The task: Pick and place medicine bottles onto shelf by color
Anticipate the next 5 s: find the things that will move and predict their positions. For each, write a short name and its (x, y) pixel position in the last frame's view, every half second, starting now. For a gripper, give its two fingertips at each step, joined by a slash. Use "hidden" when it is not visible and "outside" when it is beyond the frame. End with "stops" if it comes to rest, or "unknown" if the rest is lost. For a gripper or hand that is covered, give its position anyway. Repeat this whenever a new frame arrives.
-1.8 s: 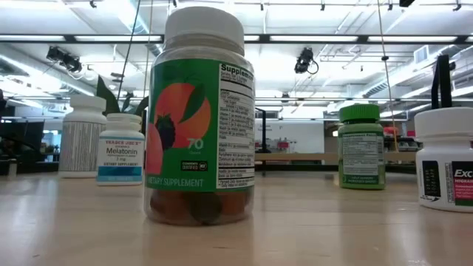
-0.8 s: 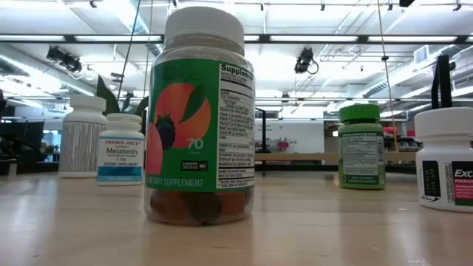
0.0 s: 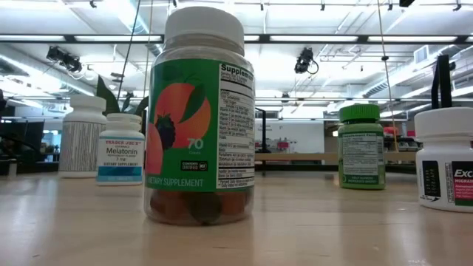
robot's left gripper: outside outside outside (156, 18)/(156, 5) (162, 54)/(167, 42) (177, 68)/(181, 63) (181, 105)/(179, 103) (187, 105)/(186, 102) (194, 101)/(197, 93) (190, 123)/(193, 118) (188, 122)/(192, 119)
robot's right gripper: outside outside outside outside (334, 38)/(332, 42) (336, 47)/(331, 58) (332, 18)/(326, 33) (337, 21)/(329, 36) (337, 22)/(329, 37) (336, 31)/(328, 45) (336, 31)/(328, 45)

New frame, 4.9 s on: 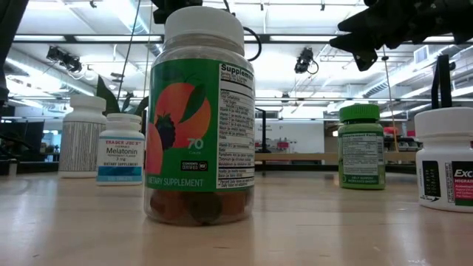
yellow supplement bottle: hidden hidden hidden (251, 74) (256, 94) (247, 122) (248, 125) stops
robot's left gripper: (189, 123)/(192, 119) (189, 121)/(192, 118) (215, 83)/(220, 76) (234, 53)/(239, 44) (254, 77)/(259, 73) (242, 98)/(246, 95) (244, 104)/(248, 101) (245, 104)/(250, 102) (246, 87)/(251, 84) (237, 51)/(243, 42) (220, 35)/(223, 22)
robot's right gripper: (336, 31)/(328, 45) (336, 30)/(328, 45) (334, 26)/(327, 42) (336, 22)/(328, 40) (338, 2)/(328, 20) (347, 11)/(336, 30) (347, 22)/(336, 40) (347, 22)/(336, 40) (347, 24)/(336, 42) (344, 25)/(335, 44) (351, 25)/(340, 44)

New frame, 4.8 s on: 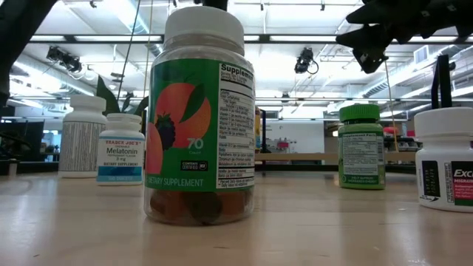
robot's left gripper: (221, 46)/(224, 34) (213, 4)/outside (179, 20)/(180, 11) (132, 80)/(131, 75) (103, 87)/(106, 81) (81, 101)/(86, 96) (89, 103)/(95, 96) (94, 103)/(99, 99) (96, 103)/(103, 99) (83, 120)/(87, 118) (85, 120)/(88, 118)
robot's right gripper: (345, 24)/(335, 43) (353, 22)/(341, 43) (351, 14)/(338, 38) outside/(325, 20) (322, 7)/(313, 25) (325, 2)/(311, 29) outside/(310, 32) (325, 1)/(309, 33) (324, 1)/(309, 33) (322, 1)/(308, 33) (317, 5)/(305, 36)

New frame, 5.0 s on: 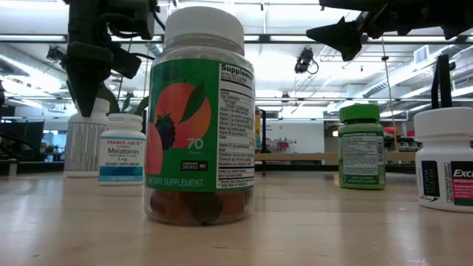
robot's left gripper: (85, 120)/(88, 118) (87, 120)/(90, 118) (87, 120)/(92, 119) (97, 102)/(103, 98) (89, 101)/(95, 98) (97, 103)/(106, 99) (94, 110)/(106, 105) (97, 117)/(109, 112) (95, 116)/(106, 112) (93, 116)/(101, 113) (132, 91)/(140, 83)

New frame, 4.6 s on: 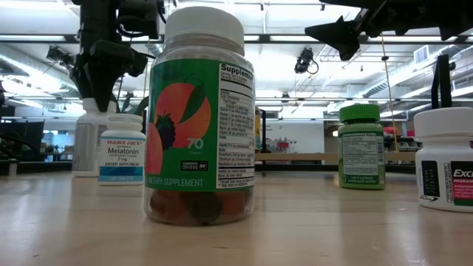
yellow supplement bottle: (248, 127) (248, 127) (248, 127) (248, 127) (250, 127) (256, 126) (261, 126) (267, 127) stops
white bottle with fine-print label: (96, 137) hidden hidden hidden hidden hidden hidden hidden hidden (249, 124) (249, 124)
robot's left gripper: (97, 116)/(106, 113) (138, 89)/(146, 80) (176, 94)/(180, 89) (214, 85)/(209, 82) (218, 90)/(211, 91) (221, 97)/(220, 99) (229, 94)/(232, 95) (233, 101)/(237, 101) (240, 96)/(245, 96) (235, 92)/(239, 91) (232, 70)/(236, 65)
robot's right gripper: (317, 1)/(304, 32) (316, 3)/(304, 33) (302, 23)/(298, 47) (312, 18)/(303, 50) (314, 15)/(305, 48) (306, 26)/(302, 55) (300, 36)/(299, 61) (300, 37)/(299, 62) (301, 40)/(300, 64) (302, 45)/(301, 69) (302, 48)/(302, 71)

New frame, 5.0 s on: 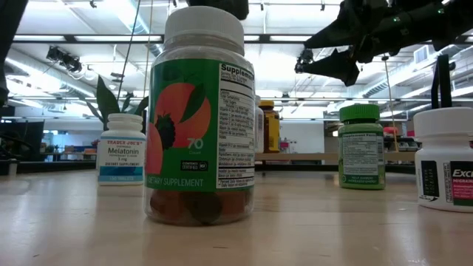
robot's left gripper: (232, 70)/(236, 65) (247, 40)/(253, 28) (241, 57)/(246, 45) (234, 67)/(239, 57) (228, 67)/(232, 57) stops
robot's right gripper: (302, 48)/(302, 71) (301, 48)/(302, 70) (292, 57)/(300, 70) (271, 78)/(284, 84) (260, 97)/(275, 99) (259, 99)/(275, 102) (258, 93)/(274, 96) stops

